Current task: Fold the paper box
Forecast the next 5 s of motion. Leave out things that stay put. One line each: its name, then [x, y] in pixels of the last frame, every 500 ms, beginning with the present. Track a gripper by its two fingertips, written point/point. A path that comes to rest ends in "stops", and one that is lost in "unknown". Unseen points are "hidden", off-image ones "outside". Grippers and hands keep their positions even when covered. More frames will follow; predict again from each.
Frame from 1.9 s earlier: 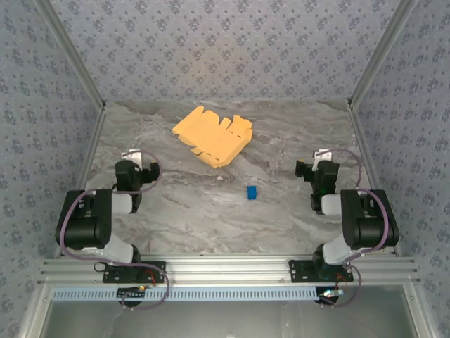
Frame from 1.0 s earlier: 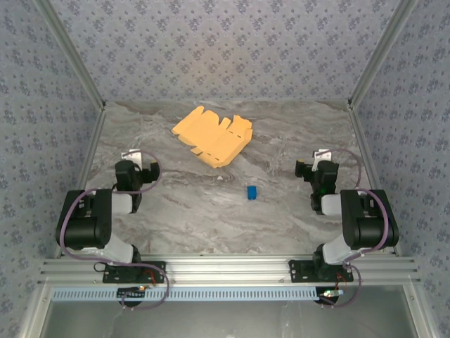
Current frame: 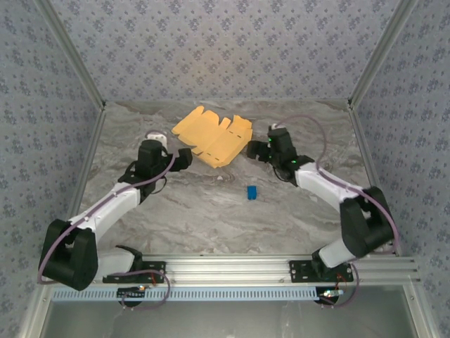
yellow paper box blank: [213, 137] [213, 137] [213, 137] [212, 137] [211, 134] [216, 140] [219, 165] [219, 174] stops
robot's left gripper: [164, 154]/[186, 151] [175, 156]/[197, 155] [176, 155]/[199, 154] [176, 155]/[199, 154] [163, 138]/[188, 138] [166, 121]/[190, 132] [185, 128]/[202, 149] [202, 145]/[207, 154] [205, 151]/[205, 151] stops
robot's right gripper: [252, 146]/[274, 149] [236, 149]/[249, 154] [236, 148]/[243, 151] [238, 145]/[240, 146] [236, 123]/[236, 123] [244, 128]/[244, 128] [242, 146]/[242, 146] [241, 153]/[241, 153] [242, 150]/[245, 144] [244, 147]/[249, 135] [241, 146]/[242, 141]

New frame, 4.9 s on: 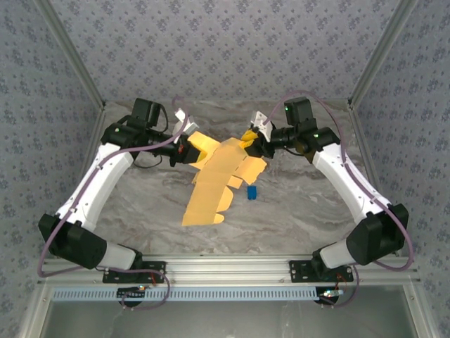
robot's left gripper: [205, 155]/[206, 155] [206, 151]/[207, 152] [203, 148]/[207, 149] [172, 162]/[187, 163] [172, 189]/[189, 187] [191, 184]/[194, 184] [190, 177]/[191, 177] [188, 183]/[188, 183] [189, 184]/[189, 184] [188, 190]/[189, 190] [176, 195]/[187, 193]
robot's right gripper: [241, 147]/[242, 140] [243, 149]/[243, 149] [246, 152]/[246, 151] [248, 158]/[248, 158] [249, 157]/[249, 157] [249, 157]/[249, 157] [250, 149]/[250, 149] [254, 144]/[254, 144] [244, 144]/[244, 144] [239, 150]/[239, 150] [240, 160]/[240, 160]

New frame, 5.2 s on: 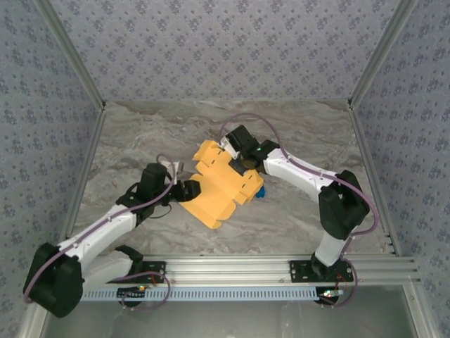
yellow paper box blank: [221, 183] [220, 181] [218, 178] [219, 179] [221, 179] [219, 180] [218, 181] [218, 179] [218, 179] [219, 177] [222, 173]
robot's left gripper: [189, 187]/[200, 186] [221, 177]/[224, 177] [220, 178]/[223, 178] [220, 178]/[222, 178] [223, 175]/[224, 175] [222, 174]/[223, 174] [221, 175]/[222, 175] [213, 176]/[217, 175] [195, 176]/[202, 173] [178, 172]/[187, 169] [190, 165]/[201, 167]
robot's right gripper: [240, 158]/[240, 158] [242, 157]/[242, 157] [238, 152]/[238, 152] [239, 155]/[239, 155] [239, 156]/[239, 155] [233, 158]/[234, 158] [232, 158]/[232, 158] [231, 154]/[231, 154] [231, 153]/[231, 152] [231, 150]/[231, 150] [237, 148]/[237, 148]

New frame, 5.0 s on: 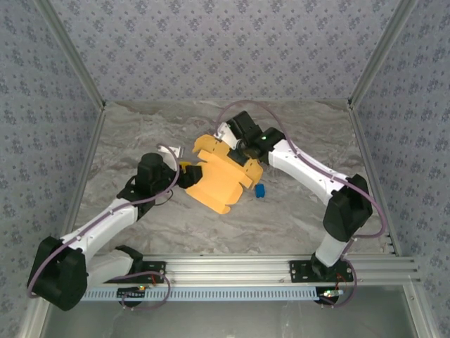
yellow paper box blank: [222, 173] [220, 177] [219, 176] [218, 176] [218, 176] [220, 179] [221, 182] stops
robot's left gripper: [191, 164]/[202, 167] [199, 159]/[211, 164] [193, 156]/[206, 161] [200, 159]/[209, 162] [207, 162]/[215, 165] [211, 164]/[220, 167] [208, 160]/[217, 165] [201, 153]/[210, 157] [201, 146]/[211, 150] [213, 149]/[219, 153] [217, 152]/[223, 157]
robot's right gripper: [237, 148]/[237, 148] [239, 153]/[239, 153] [238, 154]/[239, 154] [238, 154]/[239, 154] [236, 154]/[236, 154] [235, 156]/[235, 155] [238, 156]/[238, 156] [237, 158]/[237, 158] [236, 158]/[236, 158] stops

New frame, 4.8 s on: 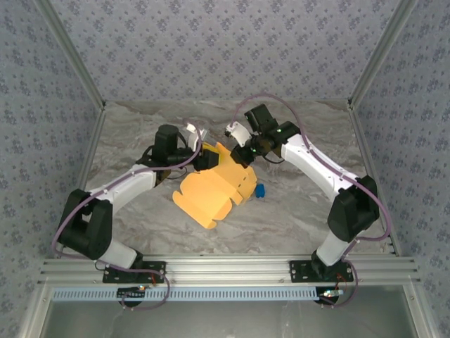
yellow paper box blank: [216, 184] [223, 181] [228, 178] [229, 176] [230, 176] [228, 176] [226, 177] [225, 179] stops
robot's left gripper: [218, 152]/[223, 156] [201, 153]/[209, 157] [163, 153]/[175, 151] [172, 164]/[182, 162] [184, 162]/[192, 162] [187, 161]/[195, 161] [177, 159]/[184, 158] [189, 159]/[196, 159] [196, 158]/[203, 159] [188, 165]/[196, 165] [186, 179]/[195, 179]

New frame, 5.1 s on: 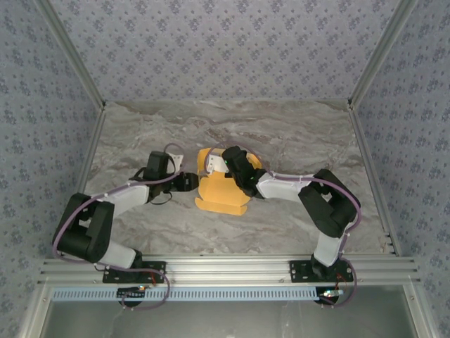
yellow paper box blank: [226, 181] [228, 177] [230, 171] [232, 170] [230, 171] [226, 176] [225, 186] [226, 190] [226, 187] [225, 184] [225, 183]
robot's left gripper: [189, 181]/[198, 180] [202, 185]/[205, 185] [206, 180]/[206, 179] [208, 178]/[208, 178] [209, 179]/[209, 179] [196, 185]/[202, 184] [177, 174]/[187, 173] [181, 168]/[191, 167] [192, 166]/[201, 167] [198, 168]/[206, 169] [199, 170]/[207, 171]
robot's right gripper: [229, 153]/[229, 152] [232, 150]/[232, 149] [240, 142]/[240, 142] [243, 140]/[243, 140] [244, 140]/[245, 140] [236, 149]/[236, 149] [233, 155]/[233, 155] [230, 158]/[230, 157] stops

